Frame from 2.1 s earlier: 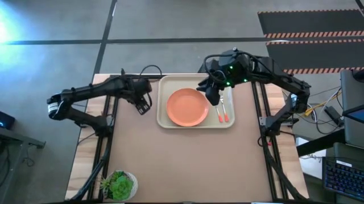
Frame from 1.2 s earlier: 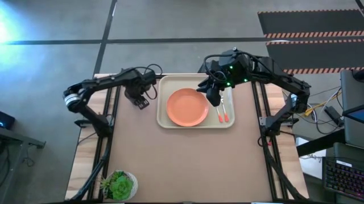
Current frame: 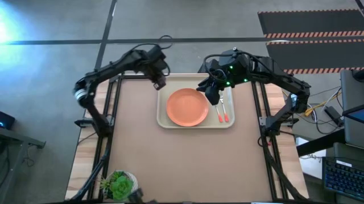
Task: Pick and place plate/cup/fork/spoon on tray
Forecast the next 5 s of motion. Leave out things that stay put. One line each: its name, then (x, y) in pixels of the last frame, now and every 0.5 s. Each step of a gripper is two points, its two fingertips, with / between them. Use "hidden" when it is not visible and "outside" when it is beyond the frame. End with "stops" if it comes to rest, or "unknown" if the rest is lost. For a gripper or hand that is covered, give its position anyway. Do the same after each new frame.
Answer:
purple cup: hidden hidden (168, 82) (168, 83) (169, 84) (169, 84) (169, 84) (169, 84) (169, 84) (166, 88) (163, 92)
beige tray: (196, 101) (196, 101) (196, 101) (196, 101) (196, 101) (196, 101) (196, 101) (196, 101) (196, 101) (194, 104) (193, 108)
orange plate: (187, 107) (187, 107) (187, 107) (187, 107) (187, 107) (187, 107) (187, 107) (187, 107) (187, 107) (186, 110) (184, 115)
robot's left gripper: (159, 77)/(159, 77) (169, 81)/(169, 81) (171, 85)/(171, 85) (173, 87)/(174, 88) (171, 80)/(173, 84) (156, 65)/(158, 69) (137, 64)/(141, 68) (150, 106)/(150, 106) (161, 118)/(161, 118) (167, 122)/(167, 122) (168, 130)/(168, 130)
robot's right gripper: (198, 88)/(199, 85) (198, 88)/(199, 85) (198, 88)/(199, 85) (198, 88)/(199, 85) (200, 90)/(201, 87) (212, 104)/(212, 103) (212, 126)/(212, 126) (209, 99)/(209, 99) (219, 92)/(219, 92) stops

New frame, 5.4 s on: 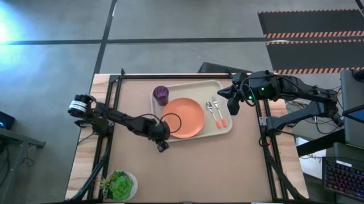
purple cup: (161, 96) (159, 98) (159, 98) (159, 98) (159, 98) (161, 99) (161, 102) stops
beige tray: (191, 111) (190, 113) (190, 113) (190, 113) (190, 113) (191, 116) (190, 120) stops
orange plate: (183, 118) (182, 120) (182, 120) (182, 120) (182, 120) (182, 122) (181, 127) stops
orange-handled spoon: (213, 115) (212, 117) (212, 117) (212, 117) (212, 117) (213, 121) (212, 127) stops
orange-handled fork: (219, 111) (218, 113) (218, 113) (218, 113) (218, 113) (220, 118) (219, 124) stops
robot's left gripper: (167, 139)/(167, 139) (171, 131)/(171, 131) (151, 101)/(151, 101) (146, 100)/(146, 100) (148, 101)/(148, 101) (147, 101)/(147, 101) (147, 101)/(147, 101) (148, 103)/(148, 103) stops
robot's right gripper: (218, 92)/(218, 92) (216, 87)/(216, 87) (203, 84)/(203, 84) (187, 84)/(187, 84) (190, 79)/(190, 79) (196, 85)/(196, 85) (196, 92)/(196, 92) (203, 77)/(203, 77) (217, 98)/(217, 98) (223, 106)/(223, 106) (220, 105)/(220, 105)

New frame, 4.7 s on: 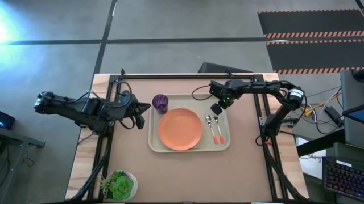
robot's right gripper: (222, 106)/(222, 105) (211, 96)/(211, 96) (195, 113)/(195, 113) (199, 121)/(199, 121) (196, 116)/(197, 116) (195, 93)/(195, 93) (198, 98)/(198, 98) (198, 103)/(198, 103) (196, 111)/(196, 111) (191, 104)/(192, 104) (198, 100)/(198, 100)

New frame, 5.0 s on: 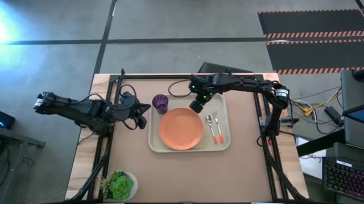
robot's right gripper: (198, 100)/(198, 100) (212, 119)/(213, 119) (212, 137)/(212, 137) (214, 135)/(214, 135) (216, 137)/(216, 137) (211, 138)/(211, 138) (212, 136)/(212, 136) (219, 132)/(219, 132) stops

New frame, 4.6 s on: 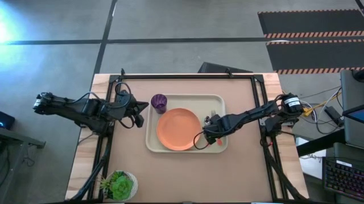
robot's left gripper: (148, 103)/(148, 103) (148, 103)/(148, 103) (148, 103)/(148, 103) (148, 103)/(148, 103) (147, 104)/(147, 104) (138, 114)/(138, 114) (143, 121)/(143, 121) (149, 124)/(149, 124) (154, 127)/(154, 127) (155, 129)/(155, 129) (157, 126)/(157, 126)
robot's right gripper: (217, 132)/(217, 132) (216, 133)/(217, 133) (215, 133)/(215, 133) (217, 132)/(217, 132) (216, 133)/(217, 132) (200, 116)/(200, 116) (197, 104)/(197, 104) (192, 108)/(192, 108) (194, 104)/(194, 104) (205, 87)/(205, 87) (199, 81)/(199, 81)

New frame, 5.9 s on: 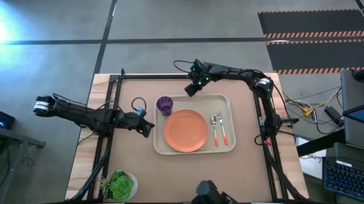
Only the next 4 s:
orange-handled spoon: (215, 131) (215, 131) (215, 131) (214, 133) (213, 138) stops
orange-handled fork: (222, 128) (222, 128) (222, 128) (222, 130) (221, 135) stops
robot's left gripper: (156, 126)/(156, 126) (156, 126)/(156, 126) (156, 126)/(156, 126) (156, 126)/(156, 126) (156, 126)/(156, 126) (156, 126)/(156, 126) (160, 128)/(160, 128) (156, 128)/(156, 128) (144, 136)/(144, 136)
robot's right gripper: (189, 91)/(189, 91) (193, 85)/(194, 85) (198, 92)/(198, 92) (197, 96)/(197, 96) (196, 99)/(196, 99) (194, 88)/(194, 88) (196, 74)/(196, 74) (198, 73)/(198, 73) (201, 93)/(201, 93)

